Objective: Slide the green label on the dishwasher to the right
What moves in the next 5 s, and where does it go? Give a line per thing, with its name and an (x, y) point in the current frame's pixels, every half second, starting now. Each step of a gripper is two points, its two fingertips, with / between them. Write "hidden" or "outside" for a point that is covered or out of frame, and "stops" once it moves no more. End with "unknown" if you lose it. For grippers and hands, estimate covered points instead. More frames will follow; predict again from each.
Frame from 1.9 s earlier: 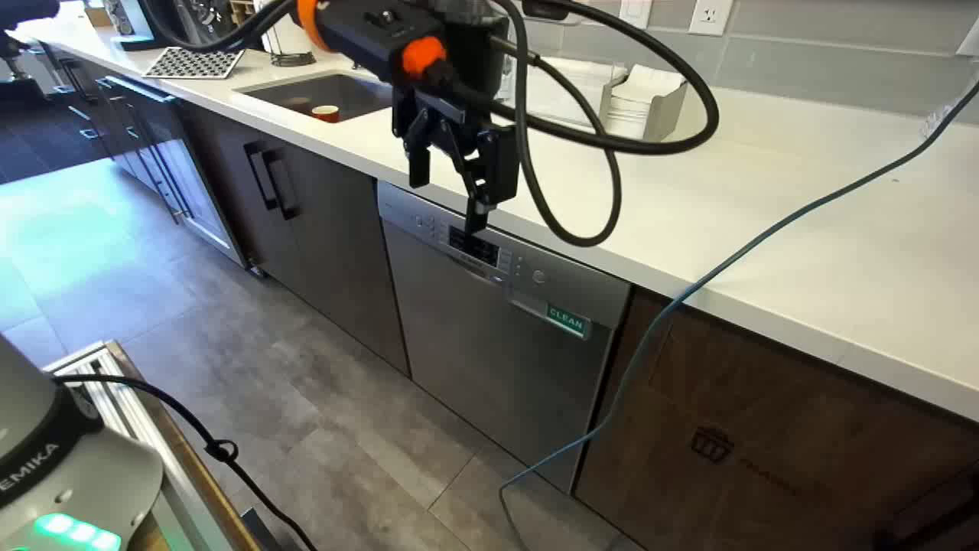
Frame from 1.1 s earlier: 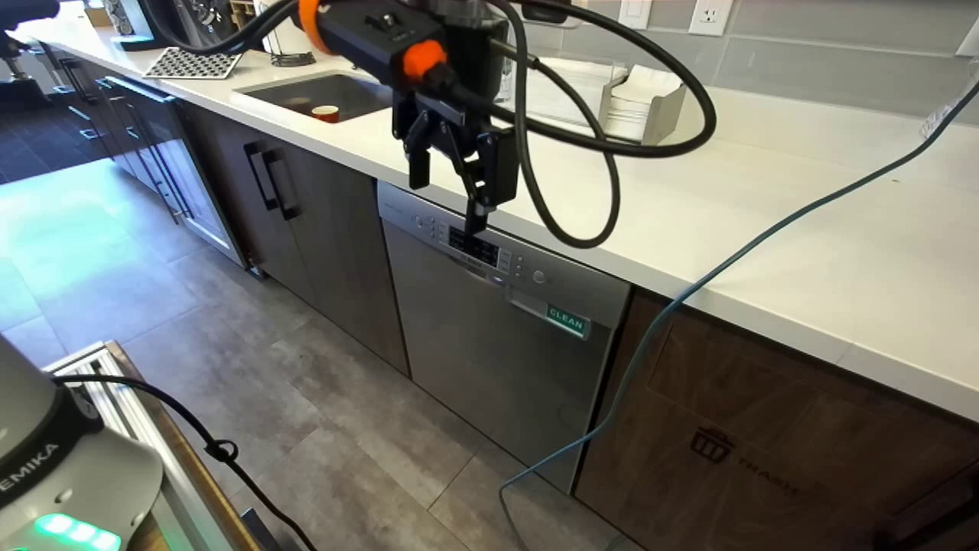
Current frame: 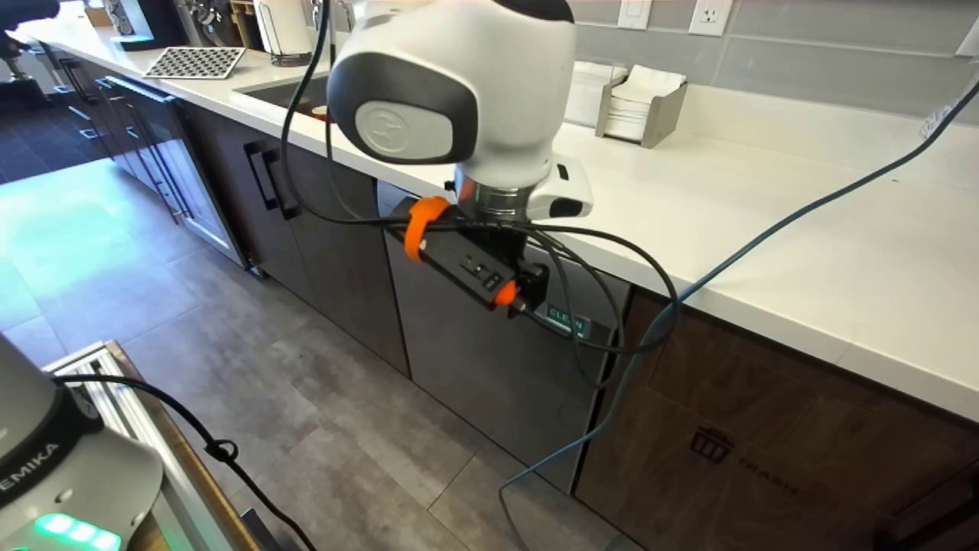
gripper: (514, 314)/(465, 278) (535, 312)/(487, 281) (544, 329)/(499, 300) (548, 333)/(505, 306) (556, 335)/(514, 307) (556, 334)/(515, 306) (551, 337)/(509, 309) (551, 328)/(510, 300) (555, 327)/(514, 301) (557, 320)/(528, 305) (549, 315)/(543, 312)

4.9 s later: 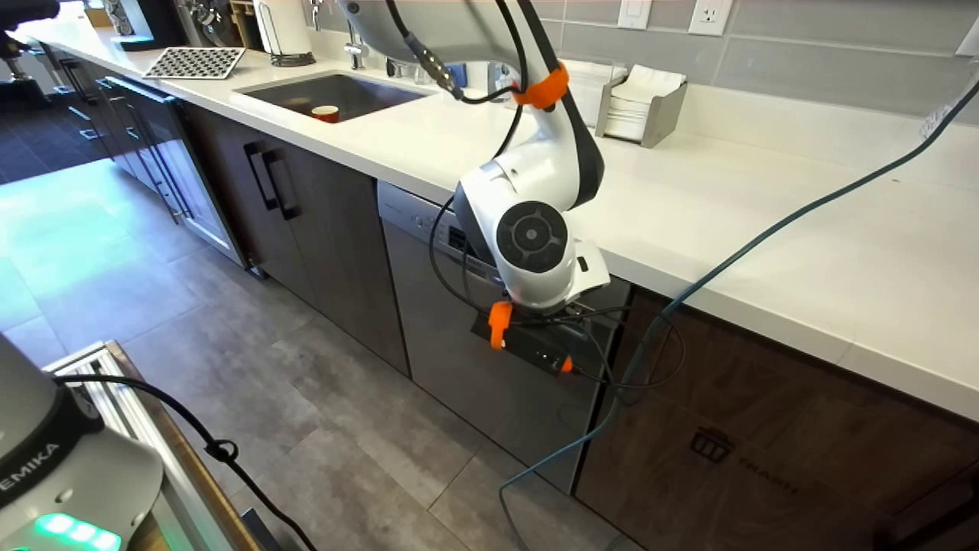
gripper: (551, 316)/(541, 312) (546, 314)/(545, 313) (547, 314)/(547, 314) (559, 321)/(559, 320) (566, 324)/(566, 323) (575, 328)/(575, 328) (579, 330)/(578, 330) (581, 330)/(579, 330) (583, 331)/(566, 324) (581, 330)/(542, 315) (633, 351)/(579, 330)

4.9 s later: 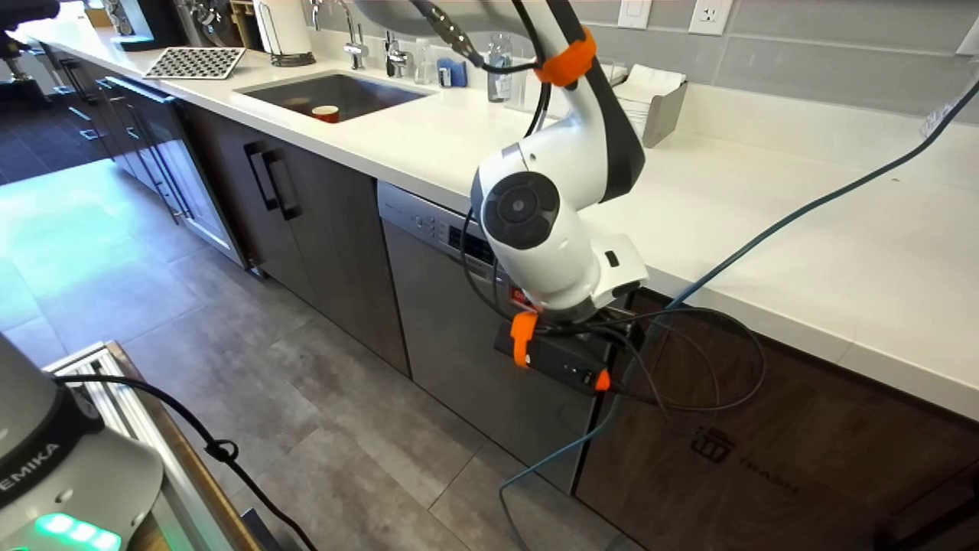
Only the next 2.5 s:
gripper: (622, 348)/(571, 327) (616, 355)/(562, 332) (580, 350)/(528, 326) (551, 336)/(501, 311) (529, 315)/(480, 290) (513, 295)/(465, 270)

